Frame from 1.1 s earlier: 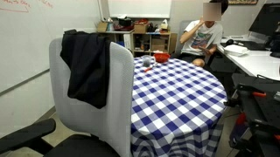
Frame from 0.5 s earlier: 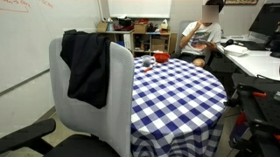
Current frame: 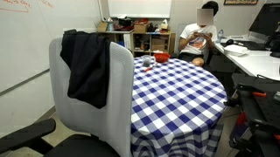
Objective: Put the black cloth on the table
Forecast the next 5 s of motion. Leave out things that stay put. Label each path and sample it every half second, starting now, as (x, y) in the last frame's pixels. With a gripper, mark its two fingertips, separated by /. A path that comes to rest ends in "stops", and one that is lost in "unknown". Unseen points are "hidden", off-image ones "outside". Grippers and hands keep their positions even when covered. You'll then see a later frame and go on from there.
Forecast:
black cloth: (87, 67) (87, 67) (87, 67) (87, 67) (87, 67) (87, 67) (87, 68) (87, 68) (86, 68) (86, 67) (85, 58)
gripper: outside outside outside (111, 8)/outside (108, 23)/(81, 15) (105, 31)/(78, 25) (104, 39)/(78, 34) (100, 44)/(86, 43) (100, 41)/(84, 40) (98, 36)/(87, 35) (92, 33)/(91, 33)

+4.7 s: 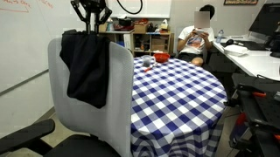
black cloth: (86, 67) (85, 53) (100, 40) (127, 26) (155, 11) (158, 34) (156, 63) (155, 90) (158, 89) (161, 97) (161, 101)
gripper: (95, 35)/(89, 35) (89, 27)/(88, 27) outside outside outside outside (148, 34)/(147, 34) (148, 62)/(147, 62) (156, 60)/(155, 60) (174, 52)/(166, 52) (184, 41)/(166, 41)

